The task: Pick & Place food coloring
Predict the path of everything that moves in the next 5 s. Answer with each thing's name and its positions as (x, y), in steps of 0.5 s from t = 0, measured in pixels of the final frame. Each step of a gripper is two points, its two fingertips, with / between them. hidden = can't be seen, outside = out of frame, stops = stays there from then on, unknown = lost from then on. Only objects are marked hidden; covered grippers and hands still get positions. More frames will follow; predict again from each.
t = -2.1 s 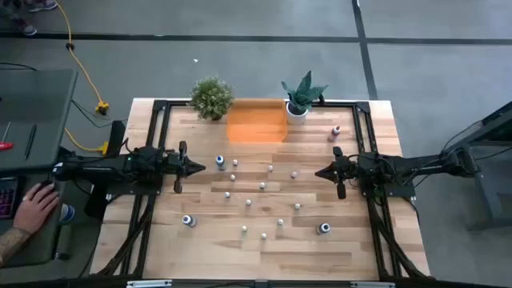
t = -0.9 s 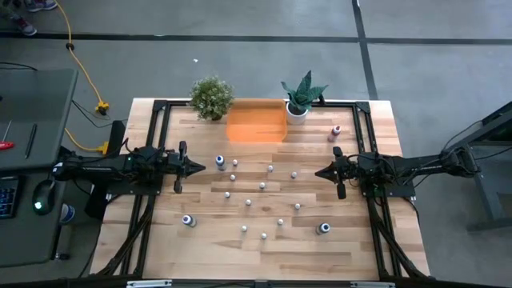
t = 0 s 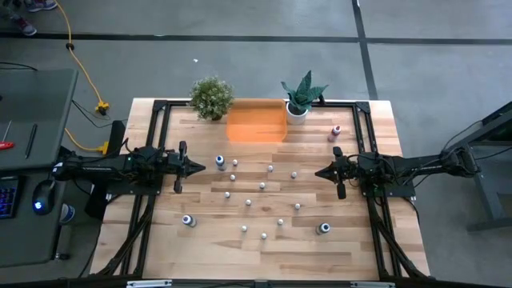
robot's left gripper: (206, 169)/(206, 169) (206, 169)/(206, 169) (206, 169)/(206, 169) (206, 169)/(206, 169) (199, 162)/(198, 162) (192, 147)/(192, 157) (199, 152)/(198, 165) (206, 155)/(206, 169) (212, 154)/(213, 167) (215, 157)/(216, 169) (217, 158)/(218, 169)

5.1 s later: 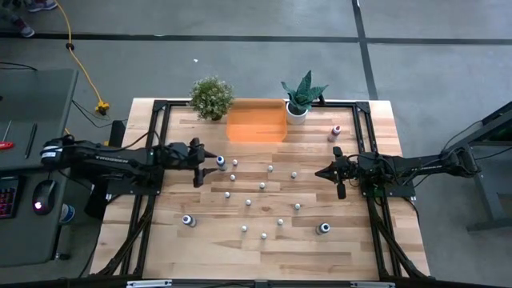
blue food coloring bottle: (221, 163) (221, 163) (221, 163) (224, 160) (229, 140) (246, 123) hidden hidden hidden hidden hidden
robot's left gripper: (218, 156)/(219, 168) (222, 156)/(223, 168) (221, 157)/(222, 163) (223, 156)/(224, 161) (225, 130)/(228, 134) (245, 114)/(249, 118) (265, 109)/(269, 112) (259, 101)/(264, 102) (252, 98)/(257, 99) (250, 102)/(255, 102) (245, 103)/(250, 103)

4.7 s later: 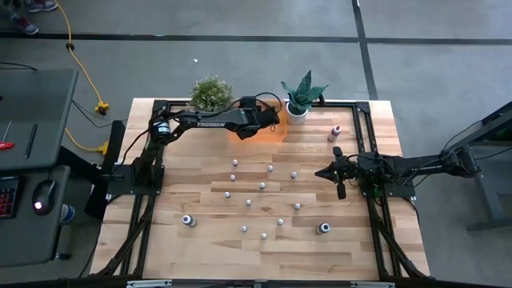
robot's left gripper: (247, 104)/(252, 104) (244, 103)/(249, 103) (242, 103)/(246, 102) (237, 103)/(242, 103) (236, 104)/(241, 104) (234, 103)/(243, 103) (241, 103)/(250, 103) (243, 87)/(254, 89) (225, 79)/(236, 83) (211, 108)/(221, 116) (197, 146)/(202, 157)

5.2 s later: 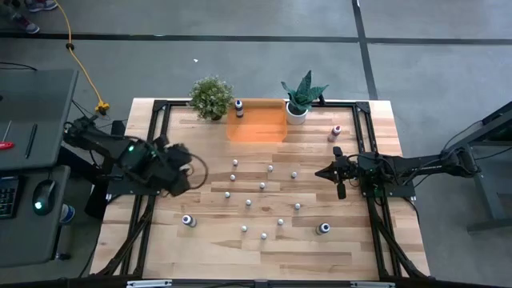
robot's left gripper: (183, 159)/(188, 169) (175, 188)/(177, 199) (196, 185)/(197, 196) (194, 197)/(193, 207) (181, 206)/(176, 216) (187, 209)/(180, 221) (190, 209)/(183, 225) (192, 211)/(186, 227) (189, 210)/(185, 227) (188, 214)/(186, 225) (190, 216)/(188, 225)

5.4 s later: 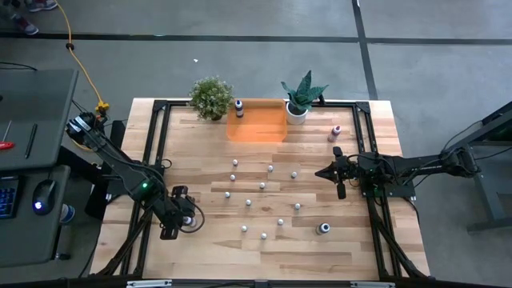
purple food coloring bottle: (189, 221) (189, 221) (189, 220) (194, 222) (206, 219) (224, 204) (251, 177) (272, 145) (258, 75) (255, 78) (253, 96)
robot's left gripper: (190, 216)/(187, 225) (190, 216)/(188, 225) (190, 218)/(188, 223) (195, 217)/(194, 222) (203, 223)/(200, 229) (215, 195)/(212, 202) (242, 170)/(238, 178) (271, 136)/(270, 143) (251, 70)/(255, 74) (252, 73)/(257, 77) (255, 95)/(258, 99)

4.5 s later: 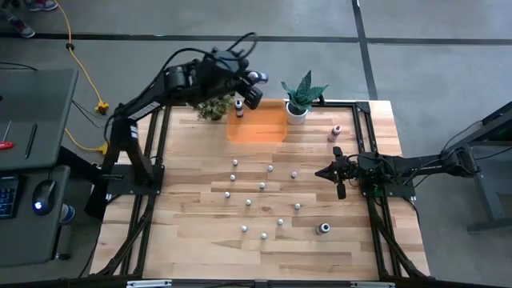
purple food coloring bottle: (255, 78) (253, 96) (248, 101) (244, 107) (241, 113) stops
robot's left gripper: (252, 73)/(257, 77) (255, 95)/(258, 99) (253, 112)/(257, 115) (247, 103)/(252, 105) (241, 111)/(246, 112) (241, 117)/(245, 117) (240, 113)/(245, 112) (236, 108)/(241, 107) (236, 107)/(241, 106) (233, 109)/(240, 109) (235, 106)/(243, 106)

